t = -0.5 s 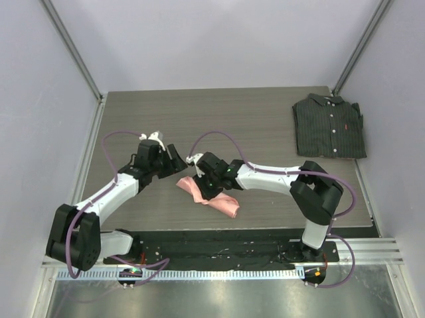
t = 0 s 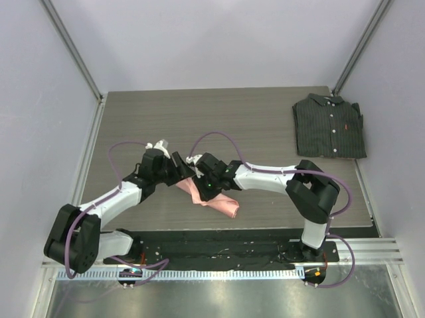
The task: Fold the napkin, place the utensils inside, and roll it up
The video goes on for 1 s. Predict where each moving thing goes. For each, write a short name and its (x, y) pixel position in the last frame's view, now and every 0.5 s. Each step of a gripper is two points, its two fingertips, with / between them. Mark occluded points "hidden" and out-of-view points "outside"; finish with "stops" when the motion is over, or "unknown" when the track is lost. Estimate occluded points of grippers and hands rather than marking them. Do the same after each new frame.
robot's left gripper: (184, 176)/(194, 172) (178, 172)/(193, 165) (135, 160)/(154, 148)
robot's right gripper: (202, 200)/(205, 197) (197, 201)/(205, 195) (219, 173)/(233, 169)

